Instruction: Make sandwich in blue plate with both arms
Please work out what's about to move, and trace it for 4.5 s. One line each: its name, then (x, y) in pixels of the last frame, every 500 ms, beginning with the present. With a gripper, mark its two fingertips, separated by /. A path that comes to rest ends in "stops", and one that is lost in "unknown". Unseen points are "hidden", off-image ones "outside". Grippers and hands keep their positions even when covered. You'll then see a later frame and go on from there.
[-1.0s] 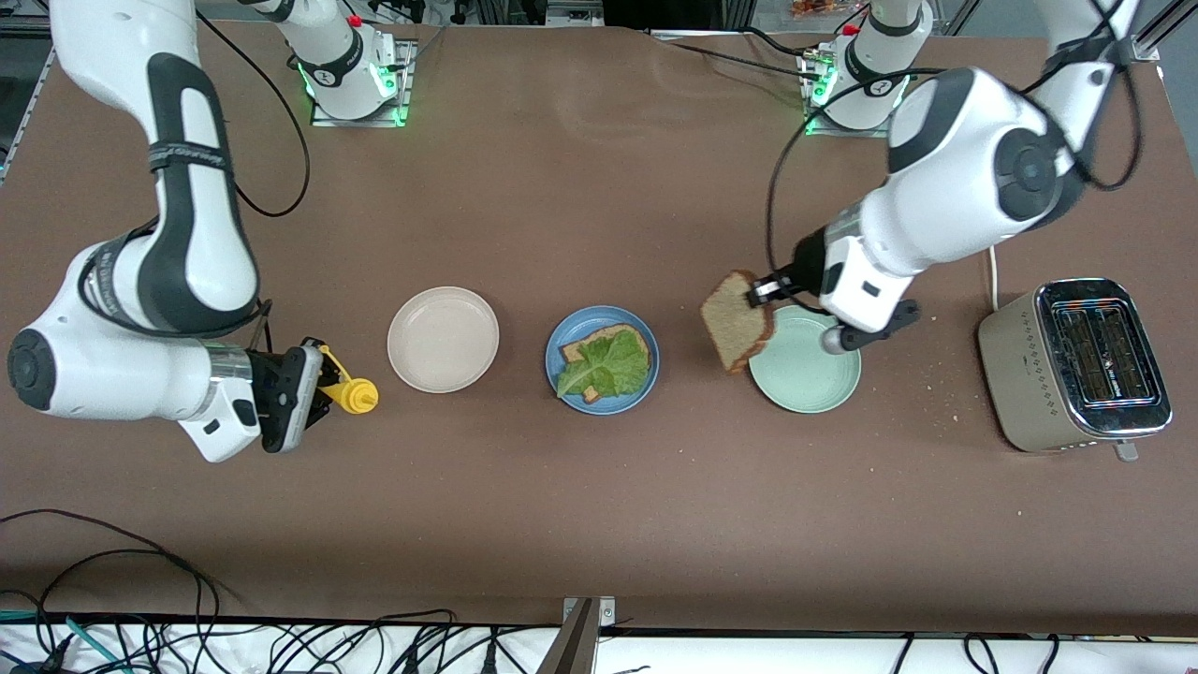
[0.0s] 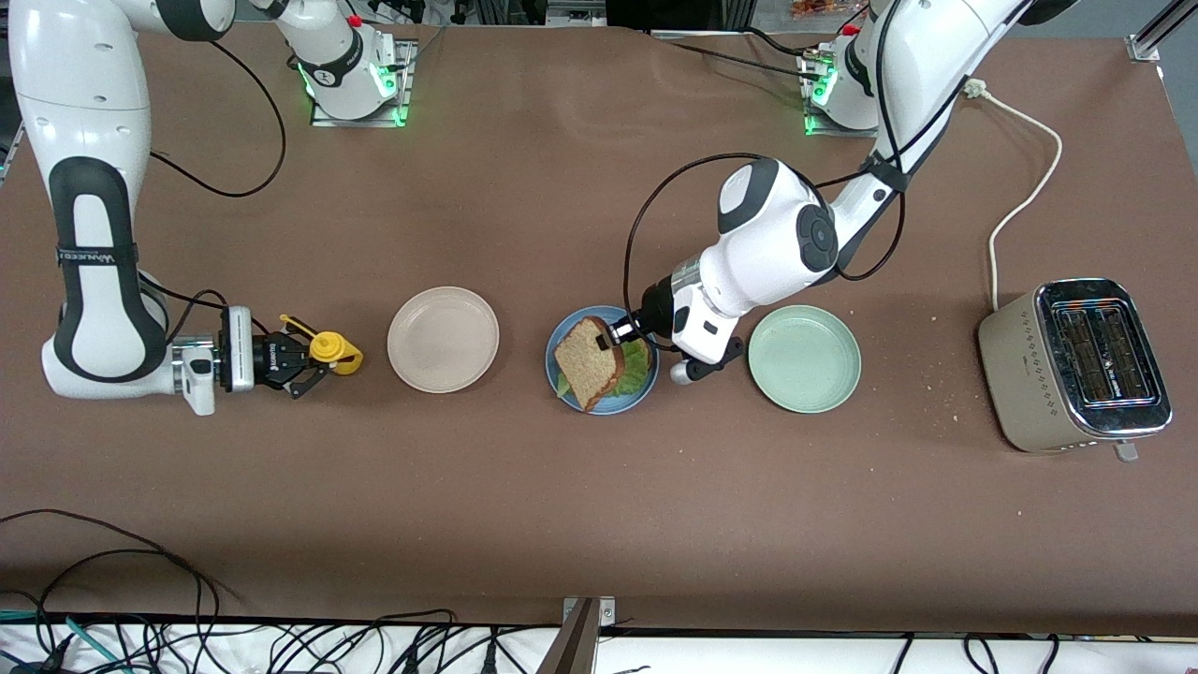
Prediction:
top bread slice: (592, 361) (586, 351) (585, 347) (592, 350) (607, 352) stops
robot's left gripper: (598, 341)/(602, 339) (595, 329)/(599, 327) (595, 327)/(599, 326) (612, 336)/(618, 334) (617, 337)/(646, 325) (639, 355)/(678, 335) (764, 341)/(817, 322) (899, 311)/(966, 297) (979, 299)/(1043, 290) (970, 300)/(1035, 291)
robot's right gripper: (353, 356)/(353, 354) (364, 347)/(364, 346) (363, 352)/(360, 330) (315, 371)/(315, 322) (245, 378)/(249, 327) (186, 372)/(198, 324) (113, 321)/(156, 291) (116, 257)/(182, 258) (80, 219)/(151, 225) (101, 216)/(173, 218)

